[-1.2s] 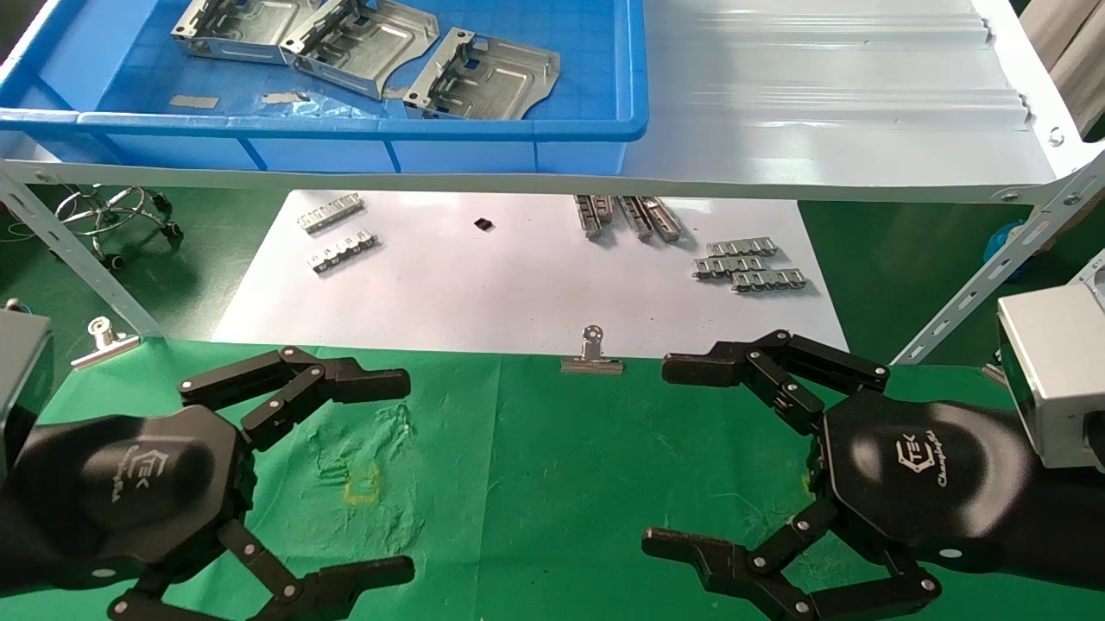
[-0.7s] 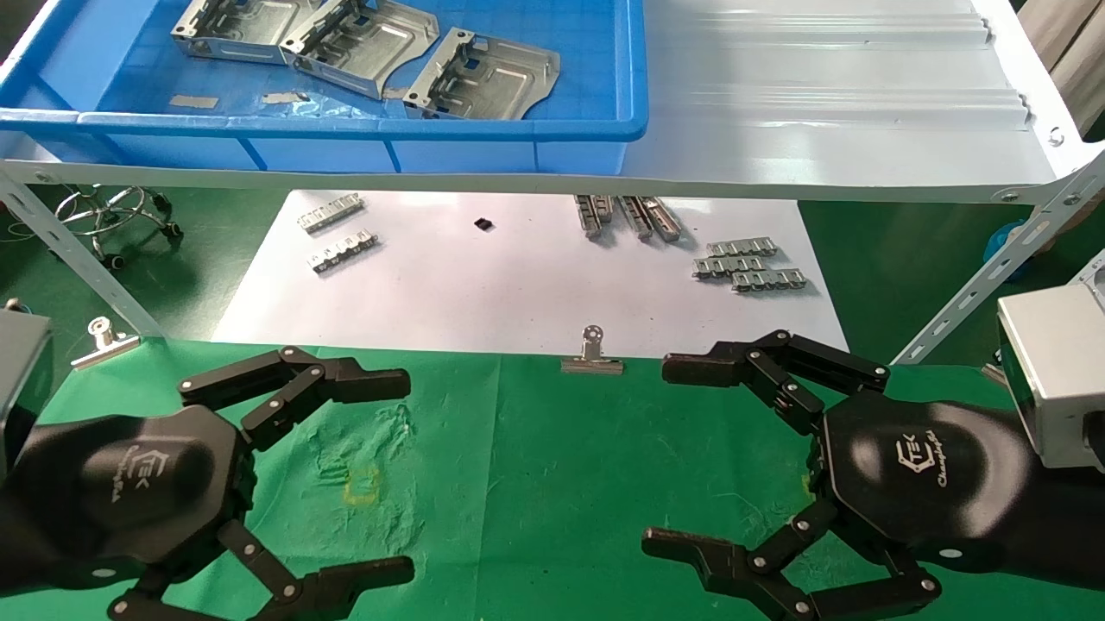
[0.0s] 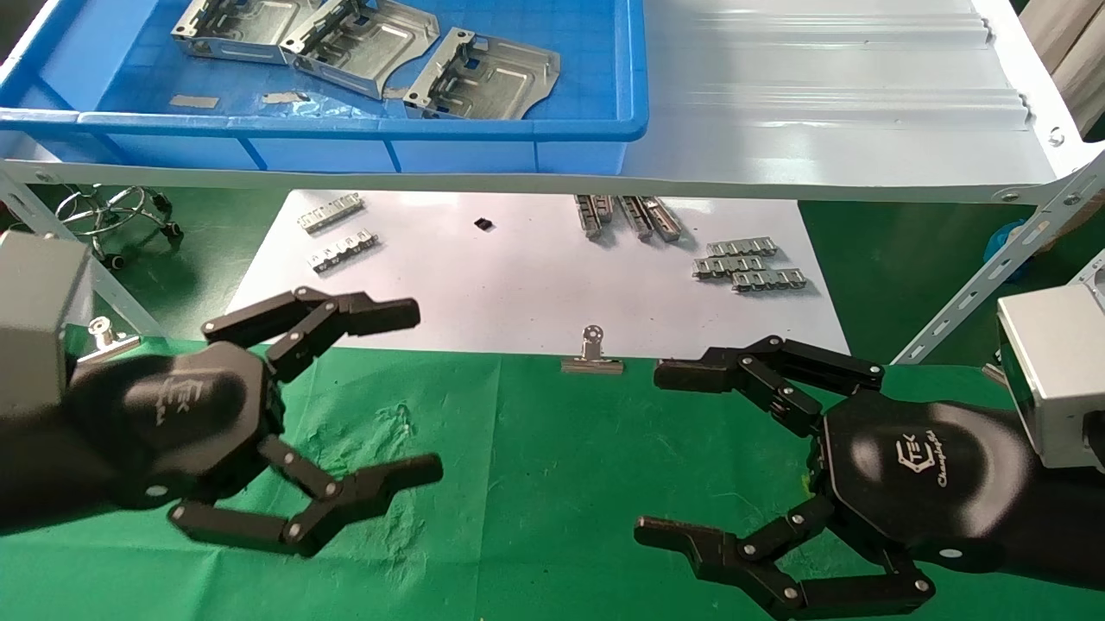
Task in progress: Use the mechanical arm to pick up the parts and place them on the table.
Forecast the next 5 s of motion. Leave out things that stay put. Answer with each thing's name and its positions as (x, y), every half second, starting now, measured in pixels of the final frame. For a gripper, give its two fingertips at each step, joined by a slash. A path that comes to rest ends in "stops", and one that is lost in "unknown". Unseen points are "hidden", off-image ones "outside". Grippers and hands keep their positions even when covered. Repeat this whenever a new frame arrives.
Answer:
stamped metal bracket plate: (485, 79) (485, 79) (485, 79) (485, 79) (485, 79) (485, 75) (484, 52) (482, 30) (479, 18) (429, 115) (371, 322)
robot's left gripper: (409, 439)/(393, 320) (457, 165)/(413, 88) (464, 64)/(413, 12) (464, 94)/(414, 50) (462, 104)/(414, 62) (459, 107)/(424, 75) (446, 91)/(431, 78) (442, 46)/(435, 40) outside (385, 67)/(381, 50) (346, 280)/(345, 262)
robot's right gripper: (594, 541)/(608, 386) (581, 511)/(592, 405) (574, 473)/(578, 435) (574, 458)/(575, 449) stops

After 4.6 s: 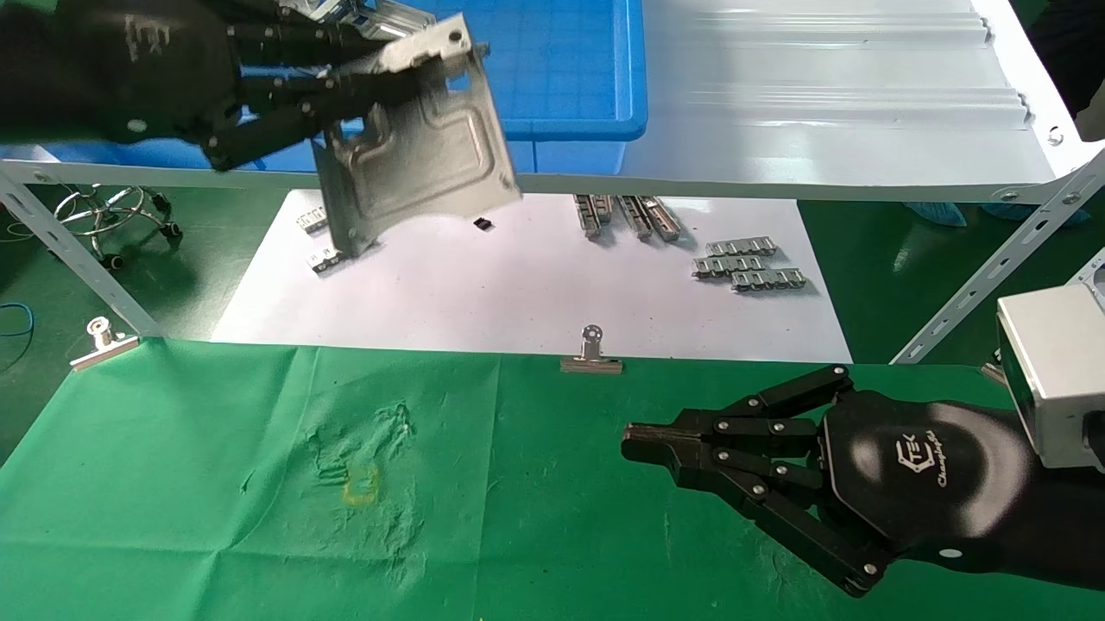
stamped metal bracket plate: (416, 140) (359, 367) (327, 523) (335, 534) (352, 510) (360, 497) stops
robot's left gripper: (373, 99)/(369, 82) (344, 328)/(344, 311) (325, 494)/(328, 479) (334, 496)/(337, 484) (351, 475)/(353, 464) (356, 468)/(358, 455) (355, 456)/(357, 421) (371, 466)/(370, 392) (385, 487)/(382, 387) (388, 509)/(386, 392) (379, 552)/(382, 412)
robot's right gripper: (574, 458)/(575, 449) (574, 458)/(575, 449) (574, 458)/(575, 449) (574, 458)/(575, 449) (574, 458)/(575, 449) (574, 458)/(575, 449) (574, 458)/(575, 449) (574, 458)/(575, 448) (574, 477)/(579, 431) (582, 515)/(594, 402) (595, 543)/(609, 385)

